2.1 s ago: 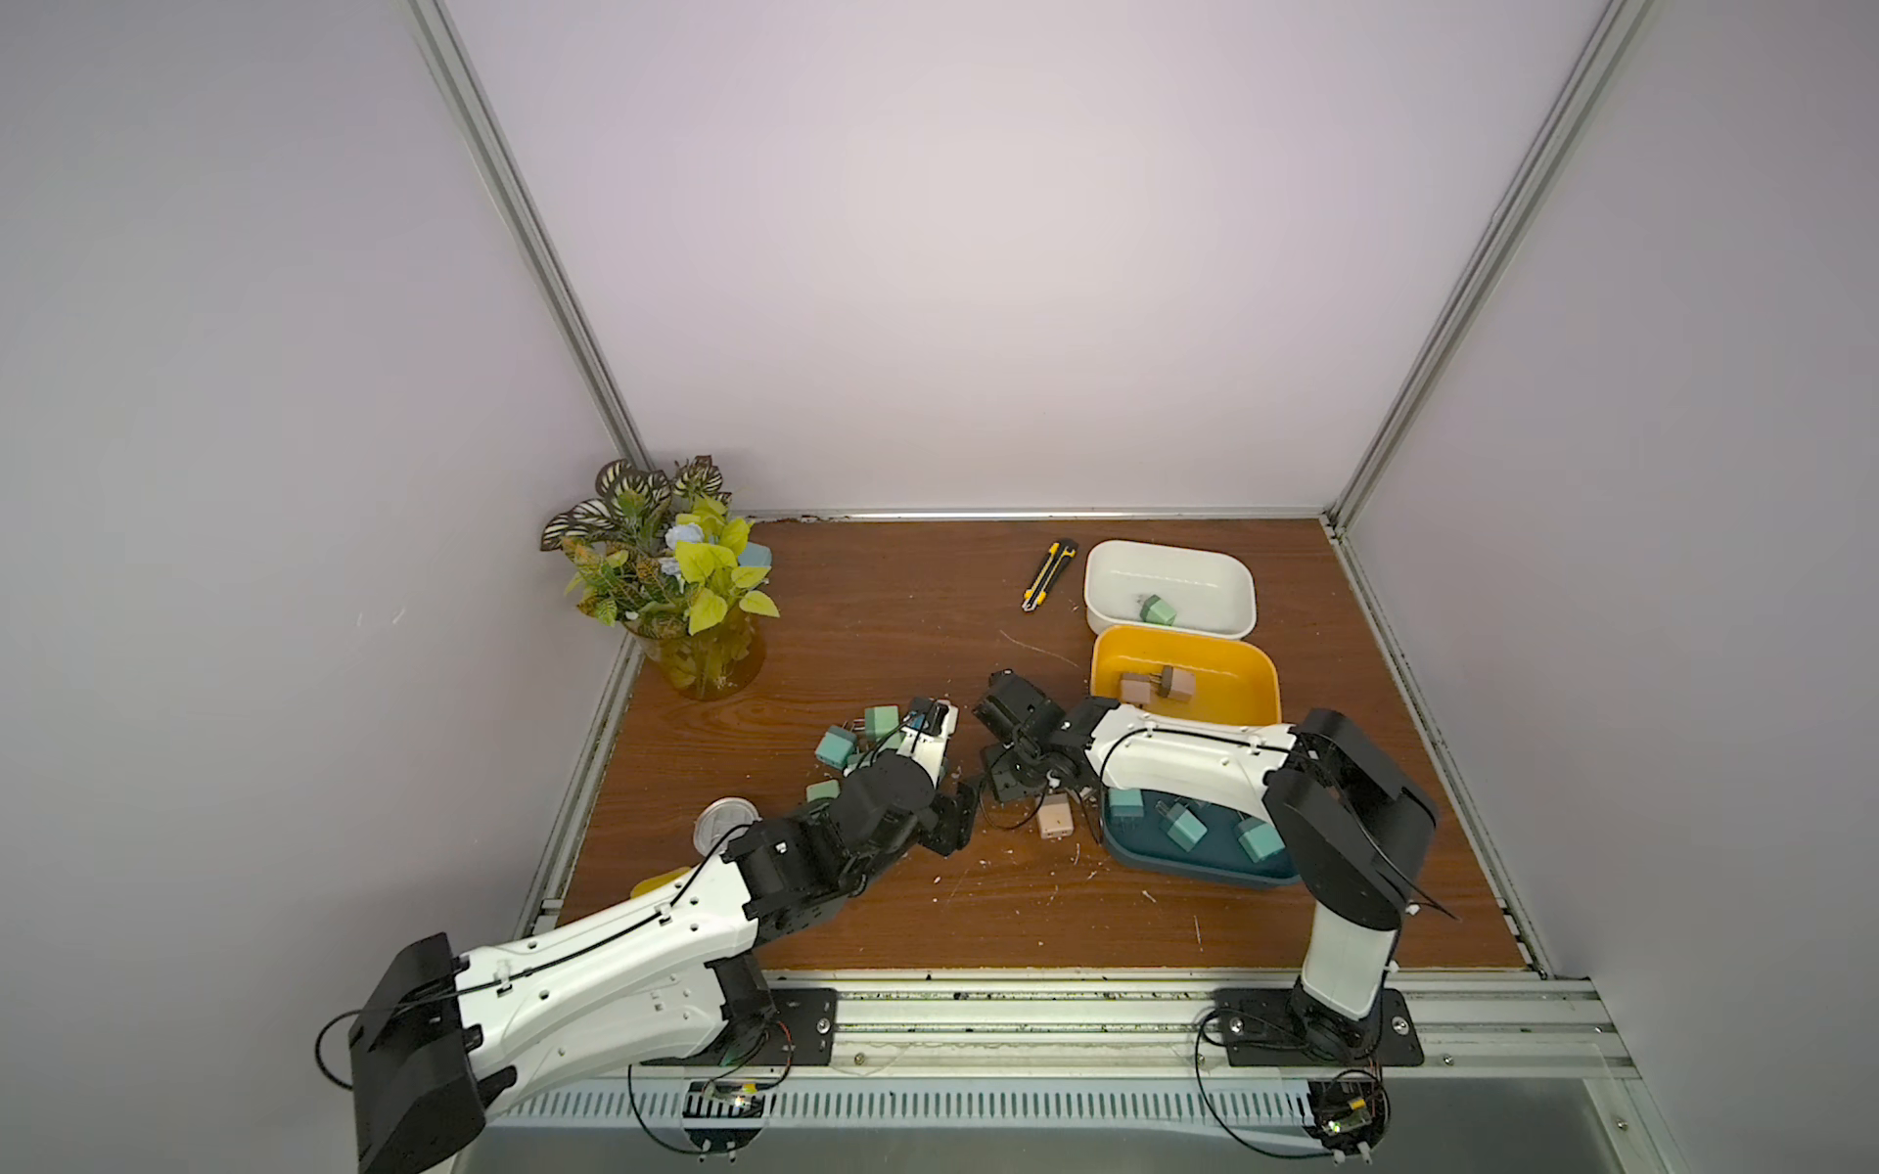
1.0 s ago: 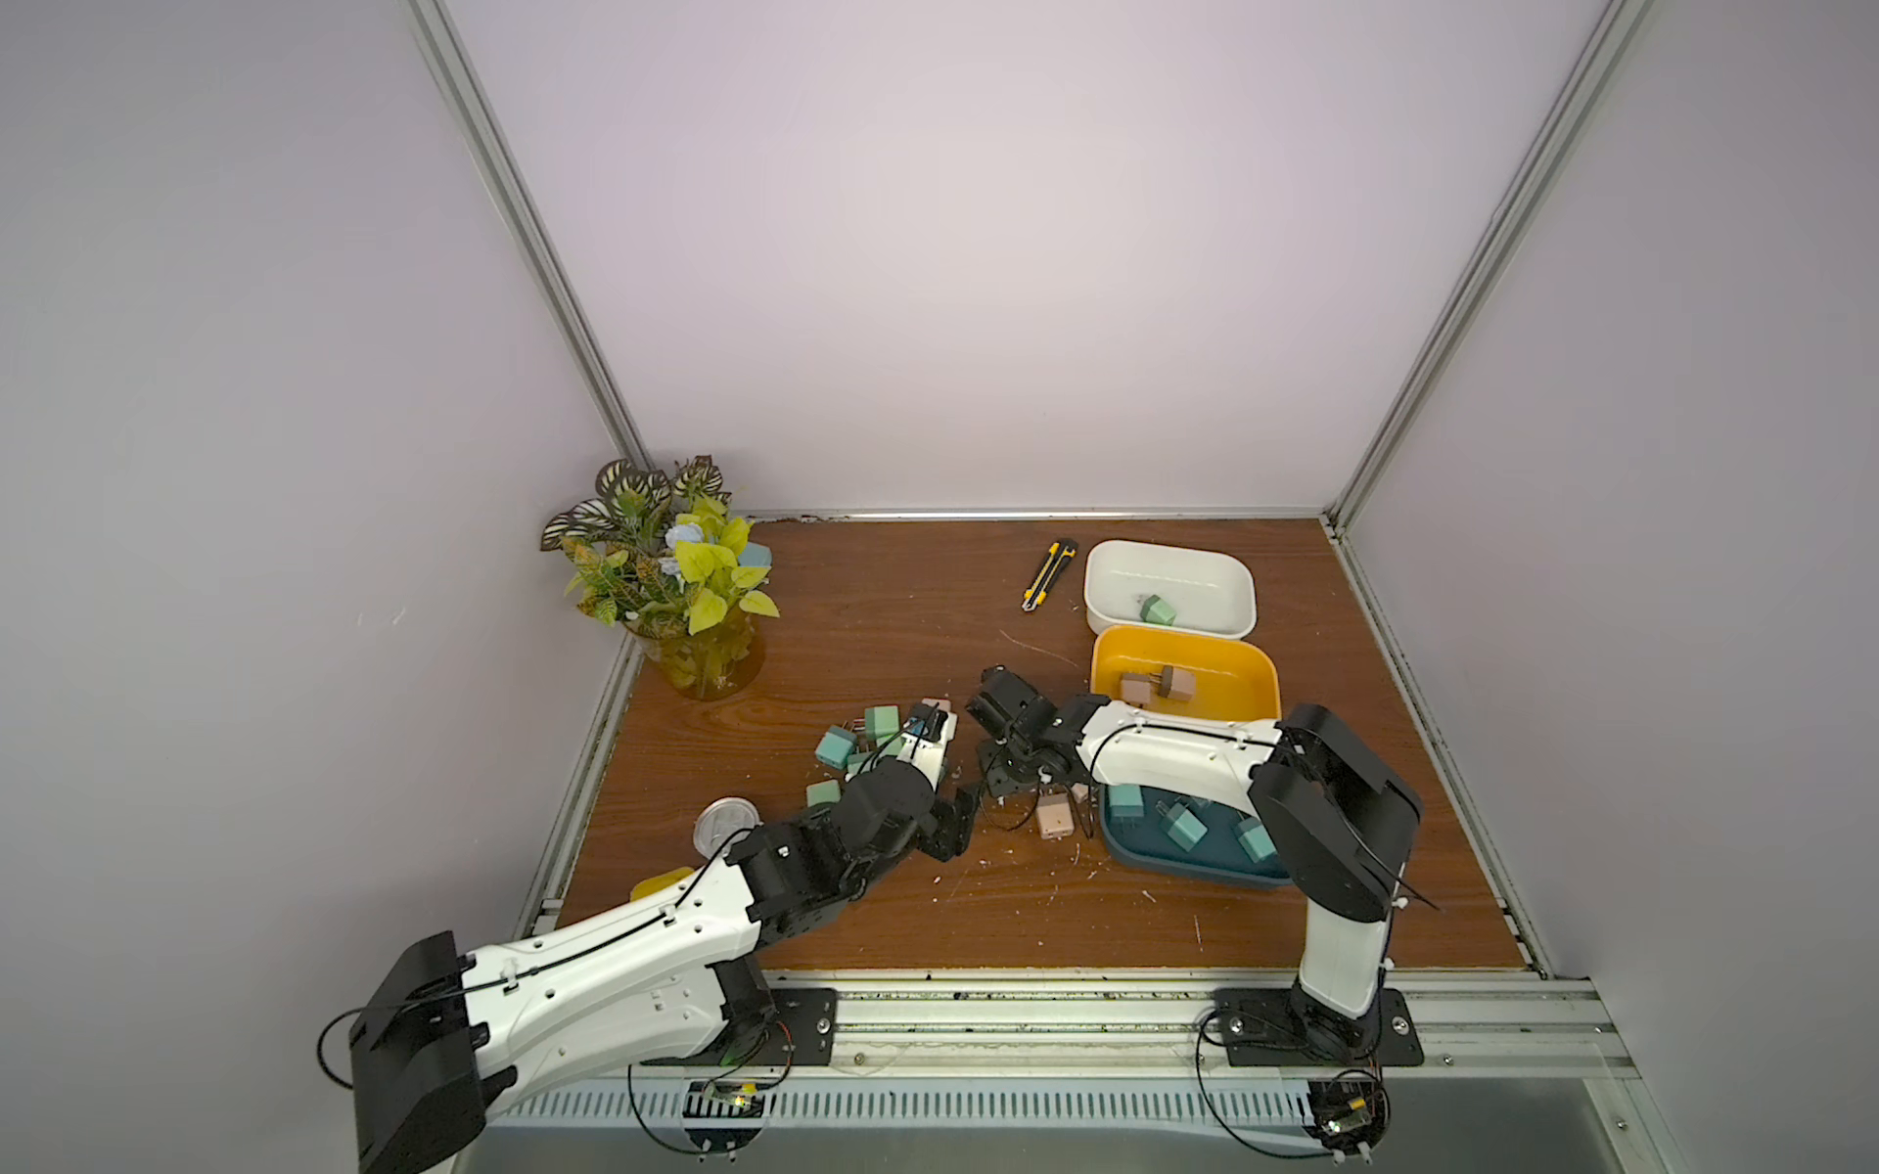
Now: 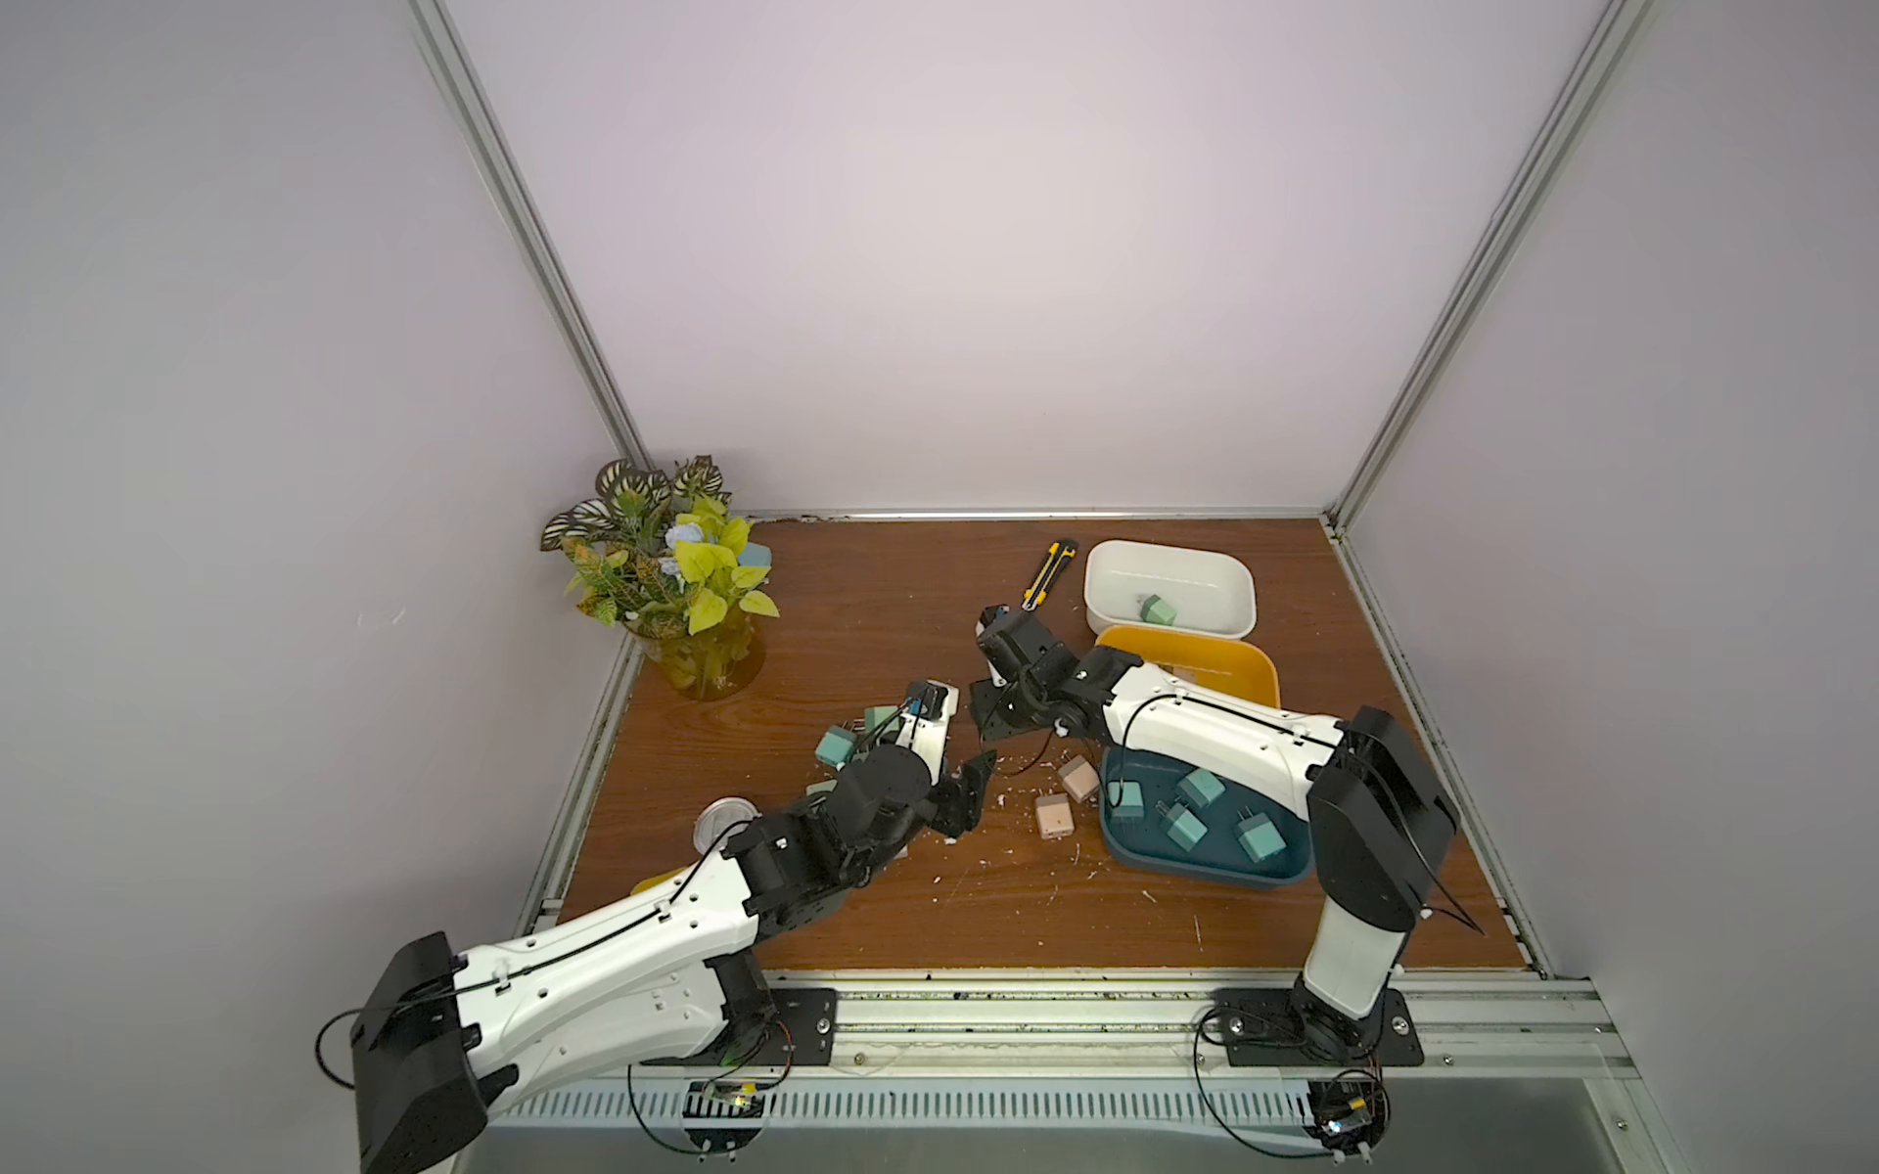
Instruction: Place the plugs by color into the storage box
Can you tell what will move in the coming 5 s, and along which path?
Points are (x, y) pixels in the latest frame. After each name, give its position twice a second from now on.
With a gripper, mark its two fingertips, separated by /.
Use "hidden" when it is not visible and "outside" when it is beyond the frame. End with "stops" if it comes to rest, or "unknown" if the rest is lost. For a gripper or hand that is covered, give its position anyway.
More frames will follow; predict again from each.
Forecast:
robot's left gripper: (943, 735)/(992, 753) (983, 712)/(1032, 731) (1016, 707)/(1064, 727) (1061, 703)/(1106, 723) (1112, 697)/(1153, 717) (1134, 705)/(1174, 725) (1135, 705)/(1175, 724) (1116, 709)/(1155, 729) (1065, 712)/(1107, 732) (984, 737)/(1031, 757) (924, 744)/(973, 758)
robot's right gripper: (974, 705)/(1003, 698) (1027, 678)/(1057, 675) (1066, 683)/(1095, 681) (1128, 680)/(1159, 682) (1180, 679)/(1211, 683) (1211, 687)/(1248, 694) (1211, 675)/(1250, 683) (1193, 679)/(1228, 688) (1115, 679)/(1149, 683) (1044, 695)/(1078, 695) (985, 712)/(1018, 709)

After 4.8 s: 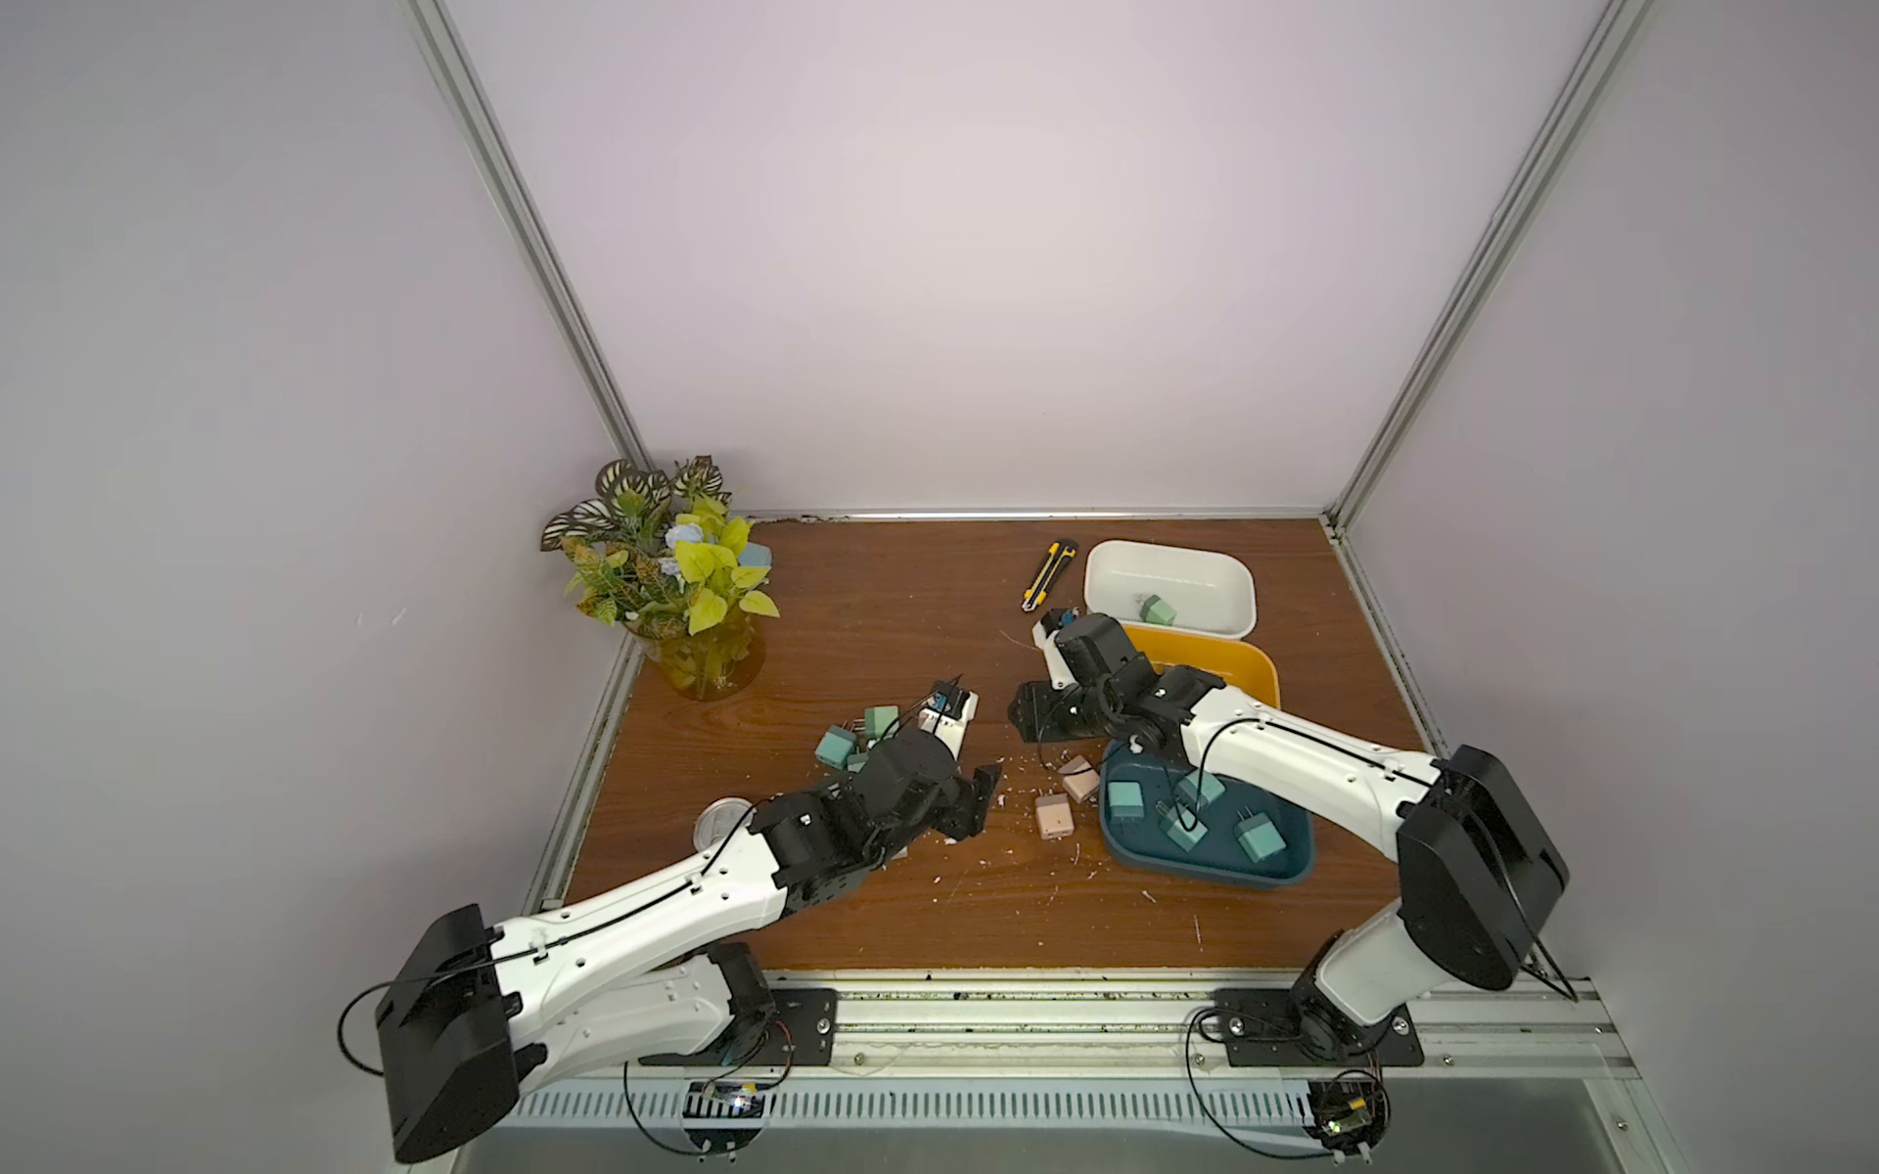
robot's left gripper: (949, 748)/(997, 767) (882, 731)/(931, 737) (870, 736)/(920, 746) (863, 733)/(913, 743) (862, 731)/(913, 741) (862, 731)/(912, 741) (860, 730)/(909, 739) (861, 729)/(911, 738) (872, 731)/(919, 738) (911, 731)/(952, 736) (988, 701)/(1027, 708)
robot's right gripper: (1009, 709)/(1042, 707) (955, 705)/(987, 701) (942, 699)/(975, 694) (933, 707)/(971, 700) (905, 714)/(947, 704) (906, 719)/(944, 708) (914, 718)/(942, 710) (911, 709)/(939, 701) (930, 714)/(957, 707) (990, 689)/(1017, 686) (1068, 667)/(1097, 668)

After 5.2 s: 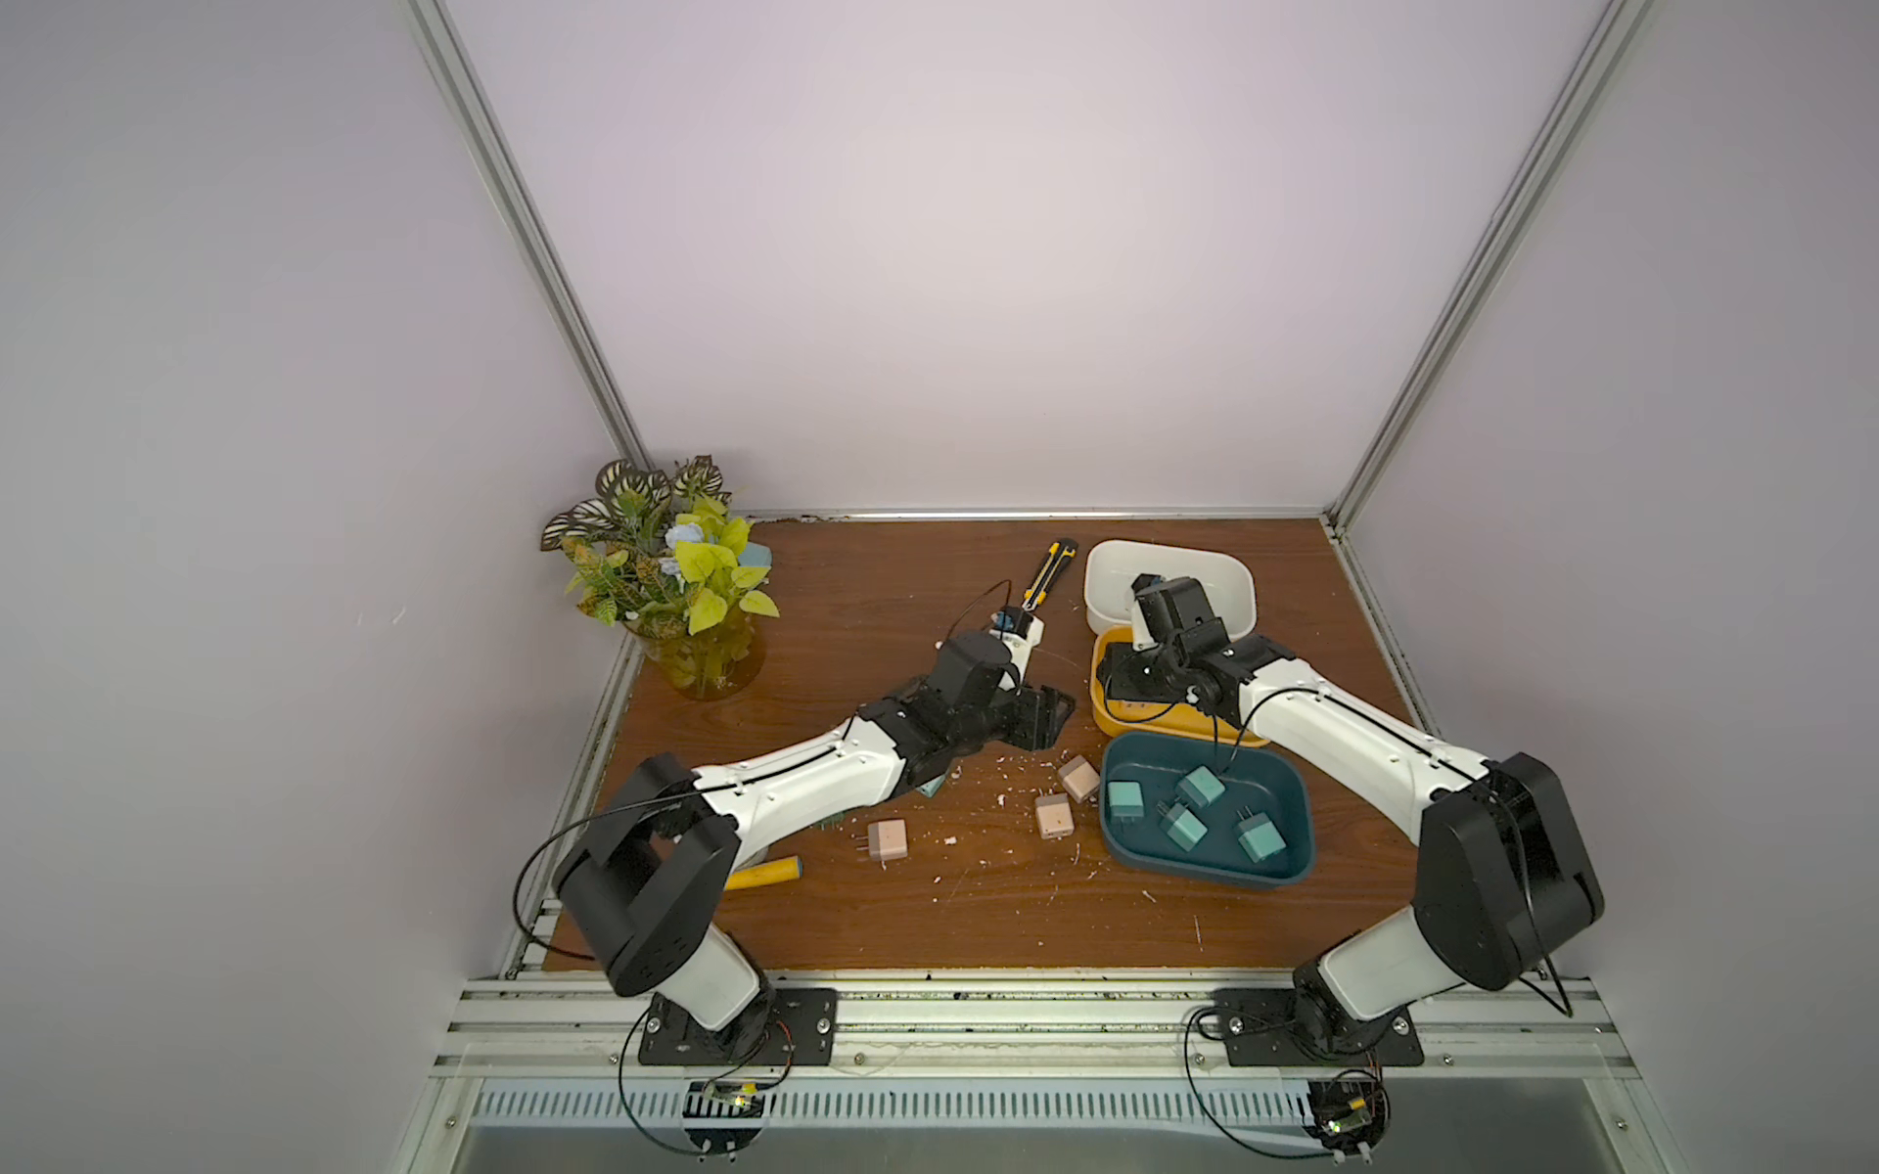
robot's left gripper: (1035, 695)/(1073, 705) (1118, 691)/(1155, 703) (1153, 702)/(1190, 715) (1143, 713)/(1180, 726) (1136, 718)/(1173, 731) (1120, 703)/(1158, 717) (1013, 706)/(1053, 718) (944, 744)/(986, 756) (915, 767)/(959, 775) stops
robot's right gripper: (1101, 668)/(1130, 670) (1190, 682)/(1220, 688) (1197, 688)/(1227, 695) (1191, 693)/(1234, 703) (1184, 696)/(1219, 706) (1159, 661)/(1194, 668) (1071, 687)/(1104, 686) (1020, 725)/(1056, 717) (1014, 777)/(1050, 765) (1025, 810)/(1063, 798) (1034, 829)/(1071, 817)

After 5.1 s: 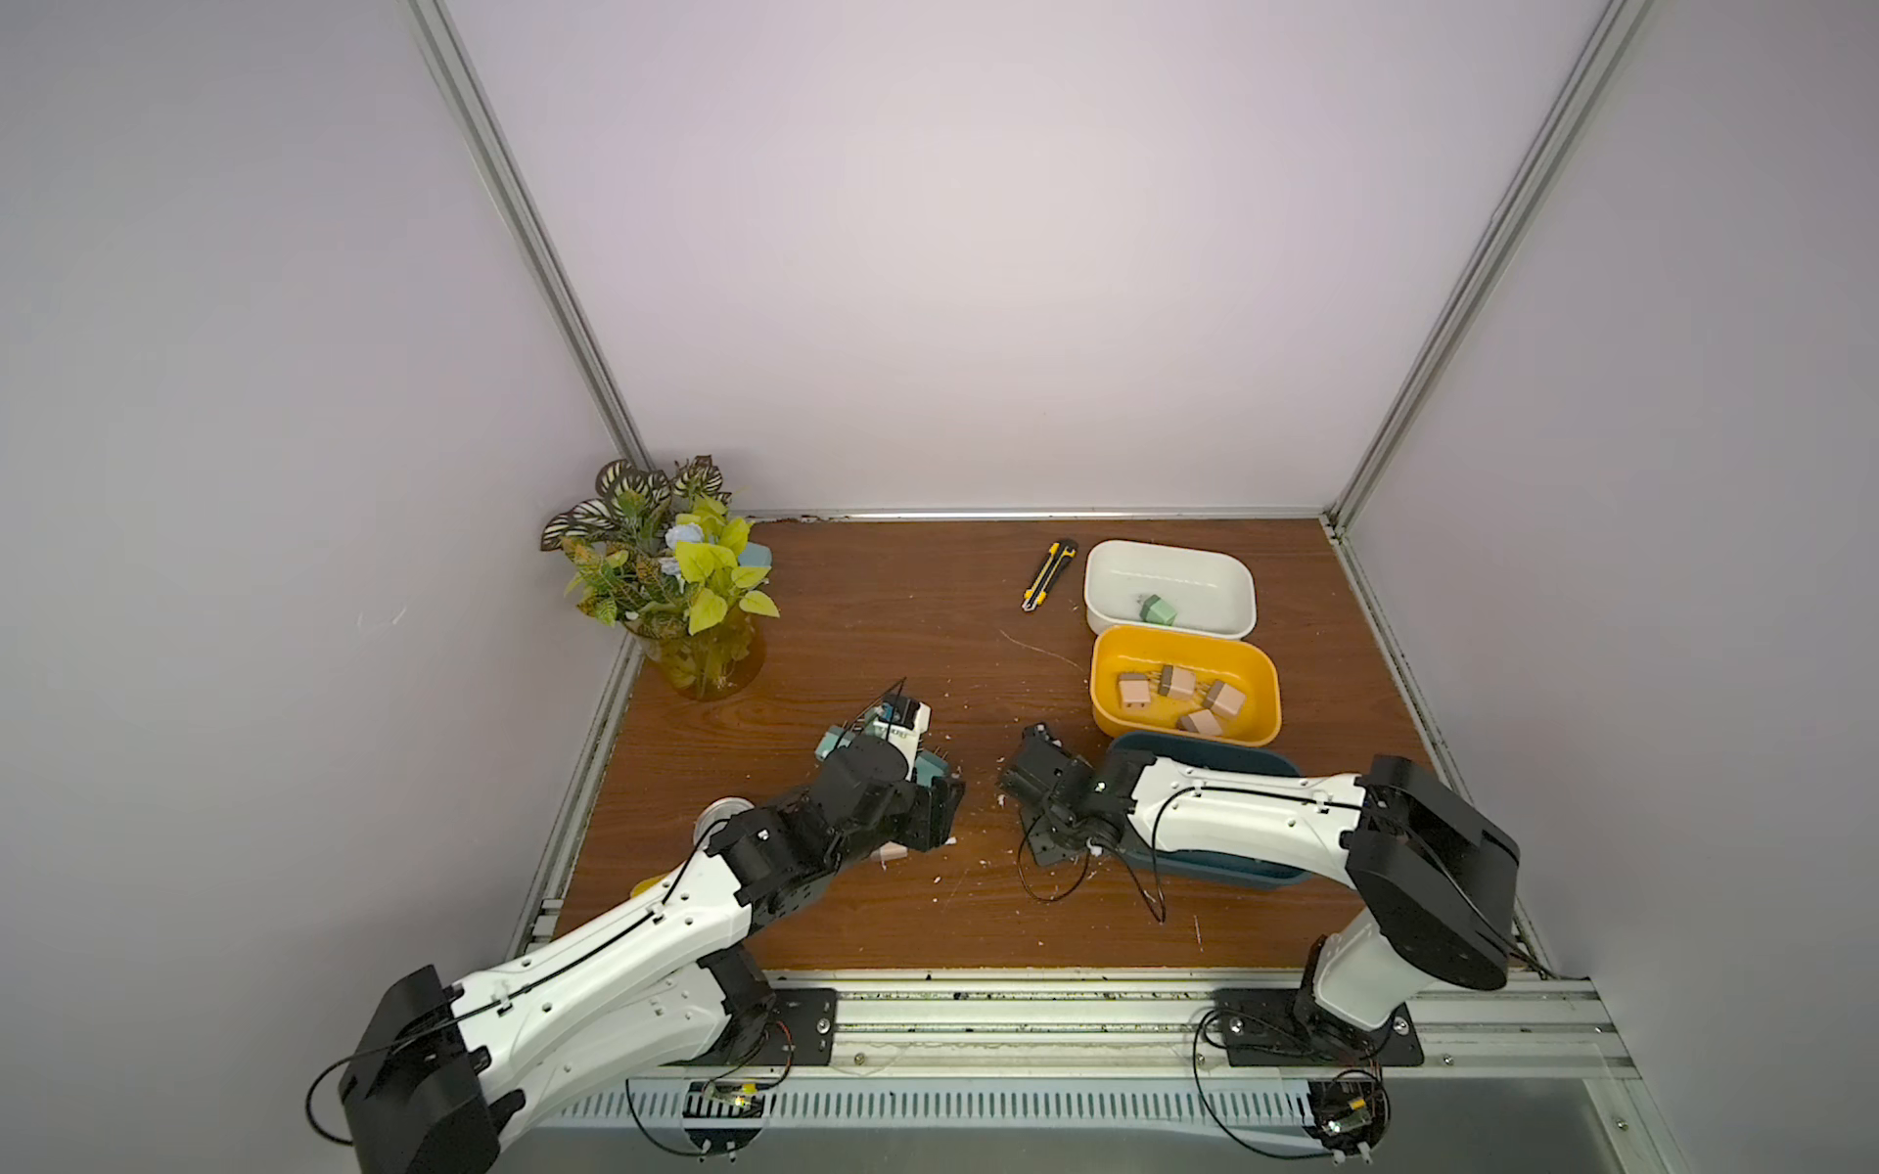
robot's left gripper: (919, 776)/(963, 786) (919, 776)/(963, 787) (919, 779)/(963, 789) (923, 777)/(966, 787) (928, 776)/(971, 787) (957, 768)/(998, 779) (1004, 756)/(1042, 766) (1029, 747)/(1066, 757) stops
robot's right gripper: (1035, 829)/(1069, 818) (1028, 828)/(1063, 816) (1025, 821)/(1054, 811) (1013, 801)/(1043, 792) (1017, 776)/(1047, 768) (1072, 719)/(1102, 718) (1121, 691)/(1151, 695) (1115, 685)/(1143, 689) (1100, 682)/(1138, 687) stops

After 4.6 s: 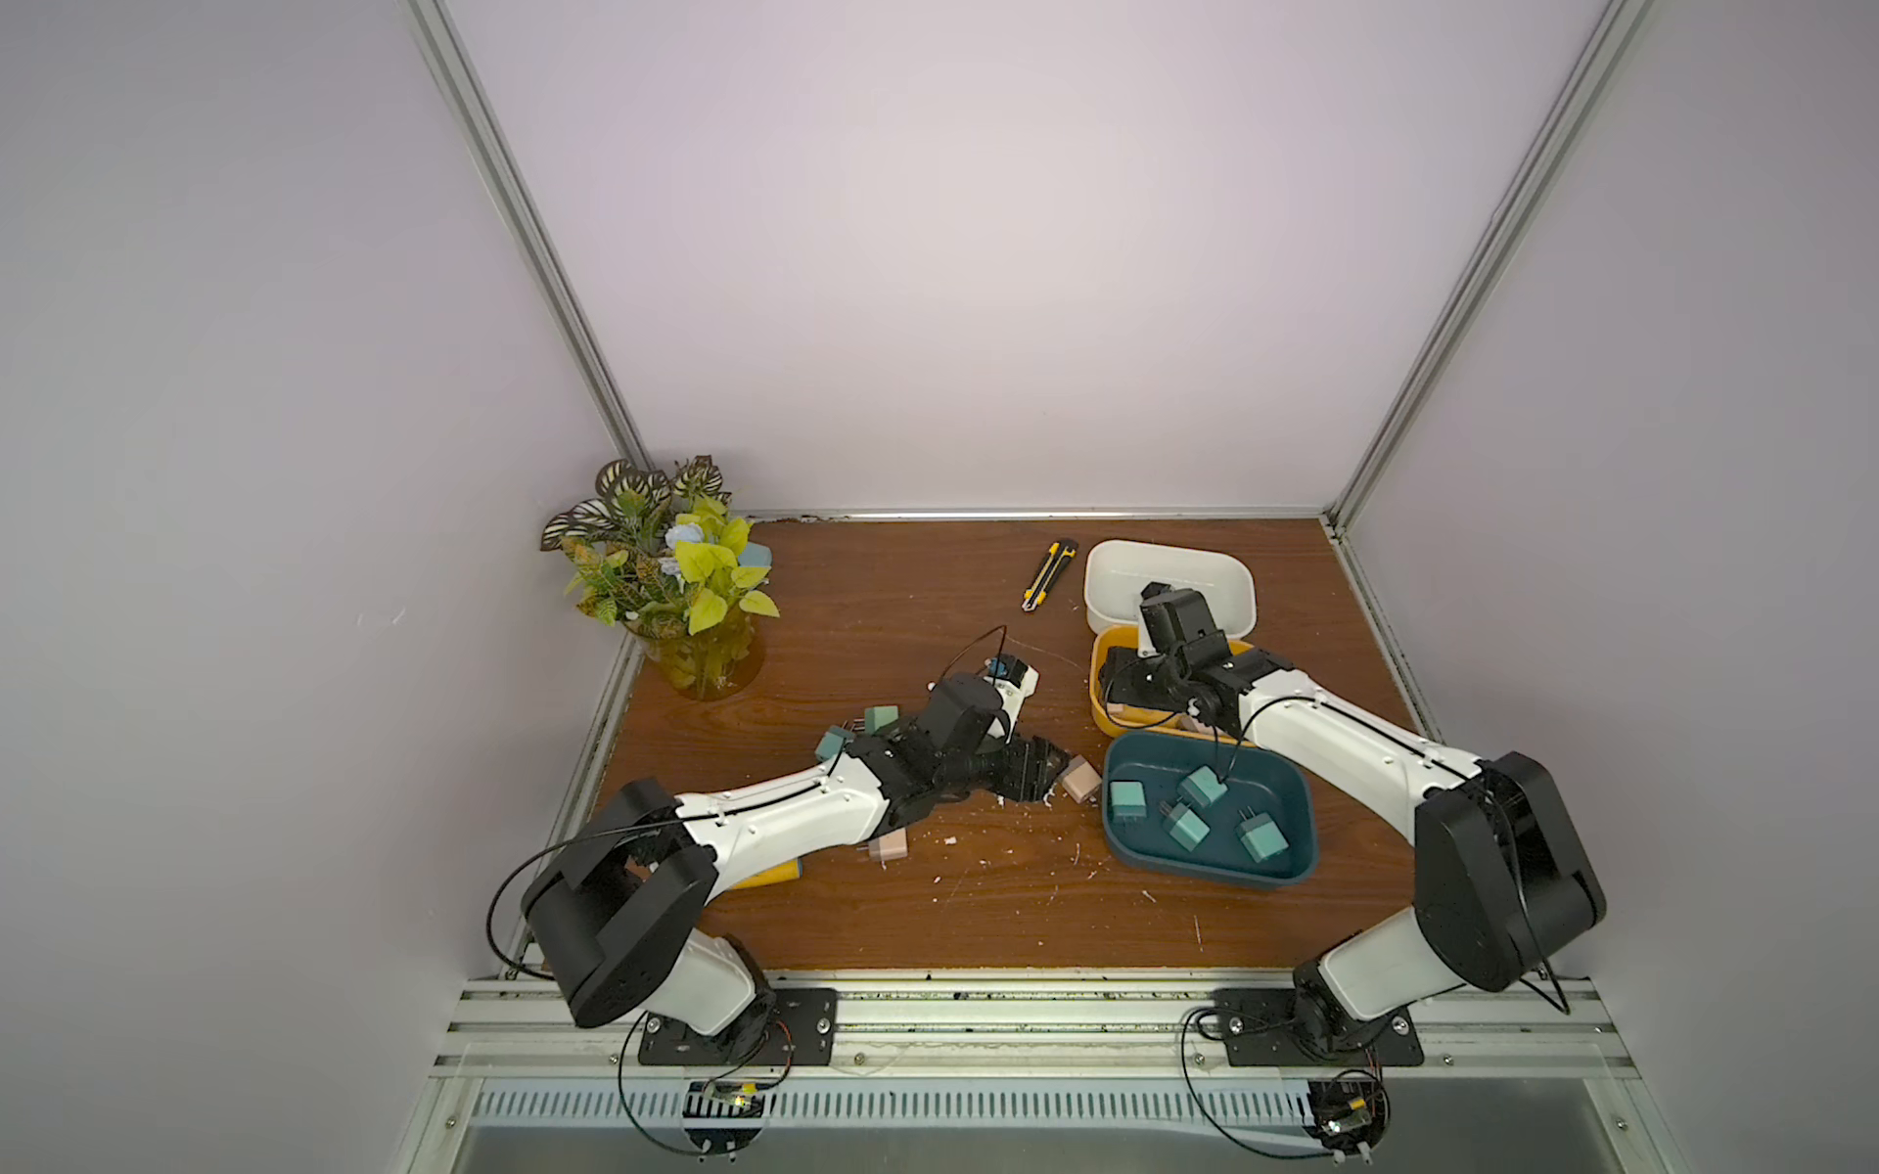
robot's left gripper: (1030, 750)/(1068, 761) (1014, 742)/(1052, 753) (944, 736)/(987, 749) (893, 759)/(939, 768) (867, 771)/(915, 776) (853, 764)/(901, 766) (851, 766)/(900, 768) (855, 771)/(904, 774) (870, 767)/(918, 770) (912, 754)/(956, 760) (1025, 746)/(1065, 757)
robot's right gripper: (1102, 672)/(1137, 677) (1098, 673)/(1131, 678) (1030, 709)/(1064, 703) (958, 735)/(998, 719) (925, 758)/(968, 736) (900, 774)/(942, 748) (919, 782)/(950, 763) (928, 780)/(958, 762) (938, 743)/(971, 727) (1048, 729)/(1084, 725) (1157, 772)/(1194, 778)

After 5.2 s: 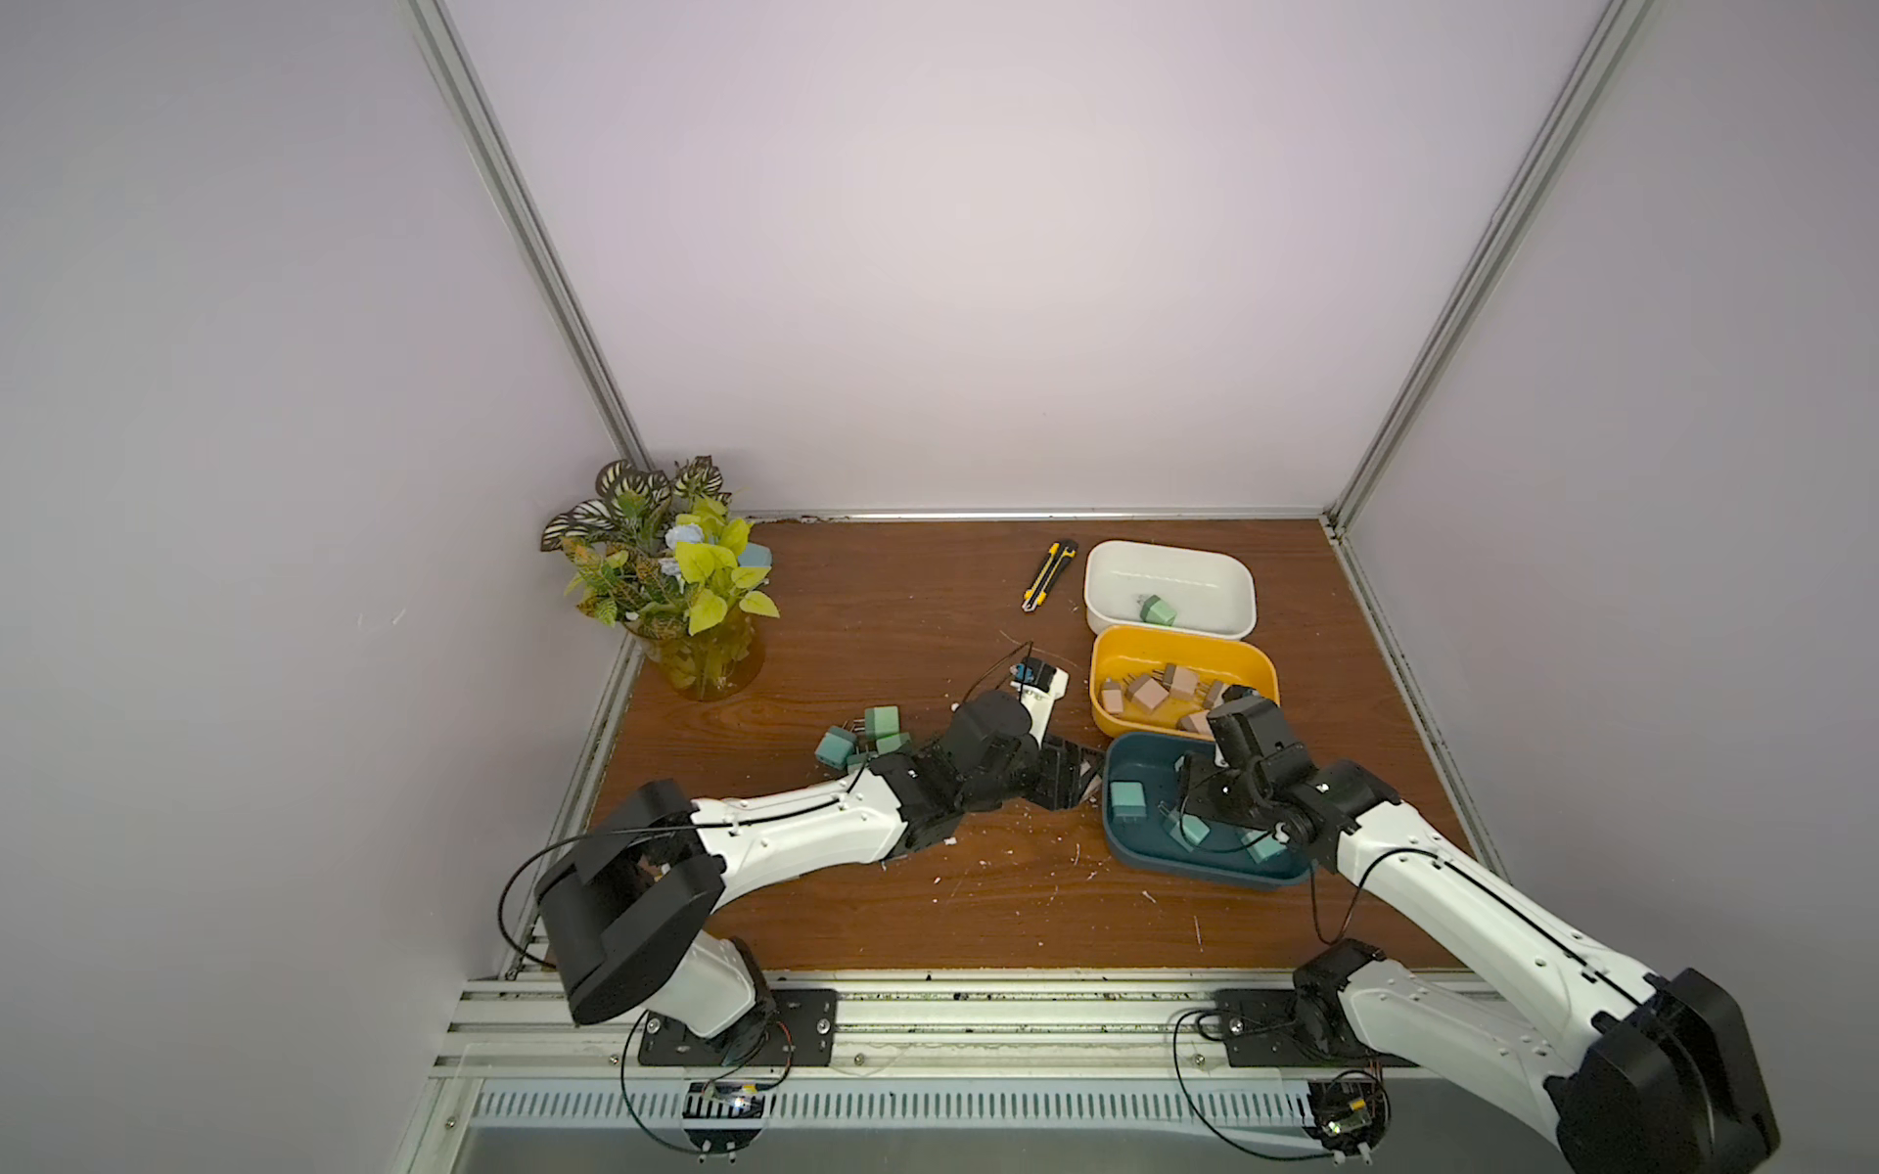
robot's left gripper: (1066, 747)/(1104, 759) (1116, 750)/(1152, 765) (1107, 756)/(1144, 771) (1062, 747)/(1101, 762) (978, 758)/(1019, 768) (904, 796)/(950, 800) (864, 819)/(915, 818) (859, 839)/(906, 839) (866, 835)/(910, 836) stops
robot's right gripper: (1178, 777)/(1215, 786) (1187, 768)/(1240, 786) (1170, 766)/(1219, 783) (1104, 751)/(1150, 755) (1035, 750)/(1079, 747) (980, 767)/(1023, 756) (971, 764)/(1014, 752) stops

